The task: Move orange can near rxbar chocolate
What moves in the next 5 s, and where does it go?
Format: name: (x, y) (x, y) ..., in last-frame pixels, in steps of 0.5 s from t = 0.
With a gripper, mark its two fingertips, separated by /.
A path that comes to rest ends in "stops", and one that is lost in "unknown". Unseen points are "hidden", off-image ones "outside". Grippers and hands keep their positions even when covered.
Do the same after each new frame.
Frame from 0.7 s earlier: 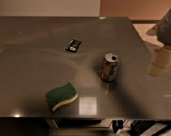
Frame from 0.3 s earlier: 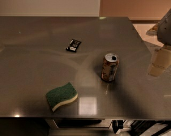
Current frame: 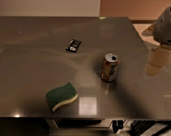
orange can: (110, 67) (110, 67) (110, 67) (110, 67) (110, 67) (110, 67) (110, 65) (100, 60) (89, 54) (83, 48) (82, 44)
robot gripper: (147, 77)/(142, 34) (133, 79)/(127, 39) (122, 83)/(115, 45) (117, 84)/(110, 48) (112, 82)/(107, 50) (109, 77)/(105, 52) (107, 69)/(105, 54) (97, 62)/(96, 48) (86, 54)/(86, 42) (80, 48)/(79, 37) (79, 45)/(79, 33)

